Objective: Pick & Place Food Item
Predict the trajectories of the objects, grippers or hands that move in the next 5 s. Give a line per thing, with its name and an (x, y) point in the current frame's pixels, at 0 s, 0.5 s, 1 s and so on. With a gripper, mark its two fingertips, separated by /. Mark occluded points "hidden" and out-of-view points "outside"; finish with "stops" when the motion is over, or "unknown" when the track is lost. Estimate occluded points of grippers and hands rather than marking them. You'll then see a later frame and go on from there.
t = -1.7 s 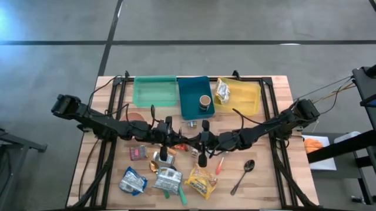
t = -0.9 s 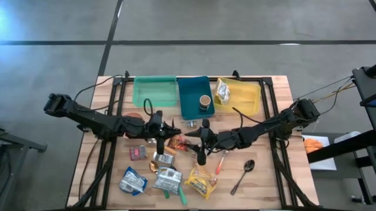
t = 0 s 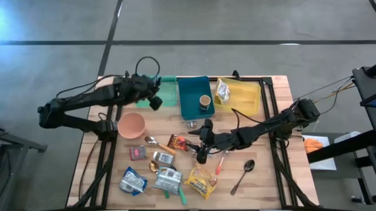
silver spoon with pale handle: hidden hidden hidden (153, 95) (154, 98) (154, 102) (154, 102) (153, 101) (151, 106) (148, 110) (147, 112)
light green tray: (154, 91) (154, 91) (154, 91) (154, 91) (154, 91) (154, 93) (153, 94) (152, 95) (149, 99) (145, 102) (143, 104)
robot's left gripper: (158, 87)/(158, 87) (154, 82)/(155, 82) (157, 89)/(157, 89) (155, 93)/(155, 94) (156, 96)/(156, 96) (154, 101)/(154, 101) (153, 101)/(153, 102) (151, 101)/(151, 101) (148, 108)/(148, 109) (146, 112)/(146, 112) (146, 114)/(146, 114)

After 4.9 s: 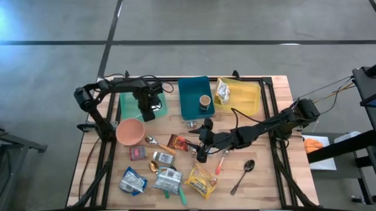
robot's left gripper: (145, 114)/(146, 114) (145, 114)/(146, 115) (146, 114)/(146, 115) (145, 113)/(147, 116) (144, 106)/(146, 111) (147, 105)/(149, 111) (153, 132)/(152, 139) (156, 143)/(154, 150) (157, 149)/(155, 156) (156, 151)/(154, 159) (159, 150)/(157, 163)

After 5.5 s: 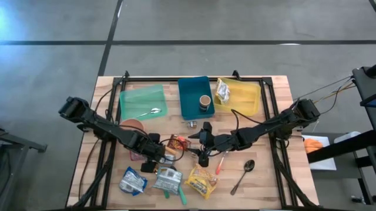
small white-capped bottle: (164, 158) (164, 157) (164, 157) (164, 157) (164, 157) (172, 159) (175, 155) (179, 151) stops
robot's left gripper: (159, 150)/(157, 163) (160, 150)/(157, 163) (160, 150)/(158, 162) (159, 153)/(158, 160) (159, 153)/(157, 161) (165, 154)/(164, 162) (172, 152)/(174, 159) (173, 151)/(175, 157) (172, 152)/(174, 159) stops
robot's right gripper: (186, 149)/(188, 138) (186, 149)/(188, 138) (186, 149)/(188, 138) (186, 149)/(188, 138) (187, 150)/(188, 139) (192, 156)/(193, 145) (195, 162)/(194, 153) (185, 161)/(185, 154) (186, 162)/(186, 153) (186, 160)/(185, 151) (186, 158)/(185, 149)

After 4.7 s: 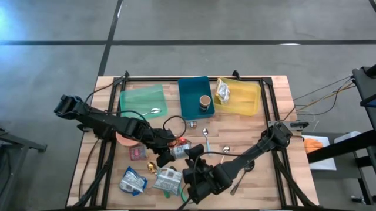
robot's left gripper: (172, 154)/(174, 160) (172, 154)/(174, 160) (172, 154)/(174, 160) (172, 155)/(174, 161) (172, 155)/(174, 161) (172, 155)/(174, 161) (173, 153)/(175, 163) (172, 138)/(176, 148) (175, 139)/(178, 151) (177, 142)/(178, 154) (177, 143)/(178, 155)
robot's right gripper: (186, 159)/(185, 150) (186, 157)/(185, 148) (187, 160)/(185, 151) (186, 157)/(184, 148) (186, 158)/(183, 148) (185, 155)/(184, 148) (183, 154)/(184, 146) (184, 152)/(187, 145) stops

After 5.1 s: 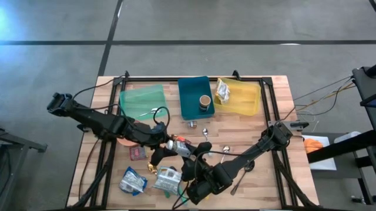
small white-capped bottle: (179, 148) (179, 148) (179, 144) (183, 131) (186, 118) (189, 108) hidden hidden hidden hidden hidden
robot's left gripper: (177, 144)/(177, 154) (177, 146)/(177, 153) (175, 140)/(176, 147) (174, 119)/(177, 125) (182, 115)/(185, 121) (186, 104)/(188, 111) (183, 97)/(185, 103) (179, 99)/(181, 105) (177, 101)/(178, 108) (179, 107)/(180, 113) (180, 109)/(180, 115)
robot's right gripper: (182, 151)/(185, 144) (182, 151)/(185, 144) (185, 151)/(192, 139) (199, 148)/(208, 137) (208, 147)/(216, 134) (209, 157)/(211, 143) (210, 154)/(211, 140) (207, 148)/(209, 135) stops

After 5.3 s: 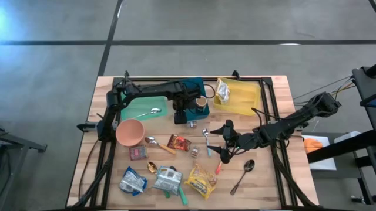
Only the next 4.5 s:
robot's left gripper: (180, 110)/(181, 116) (181, 108)/(182, 118) (181, 103)/(183, 115) (175, 103)/(180, 114) (176, 117)/(178, 129) (176, 121)/(177, 133) stops
robot's right gripper: (207, 146)/(210, 133) (207, 146)/(210, 133) (207, 146)/(211, 133) (210, 140)/(217, 131) (218, 137)/(228, 131) (229, 156)/(242, 154) (230, 166)/(244, 165) (235, 183)/(239, 169) (251, 178)/(248, 164) (250, 181)/(244, 168)

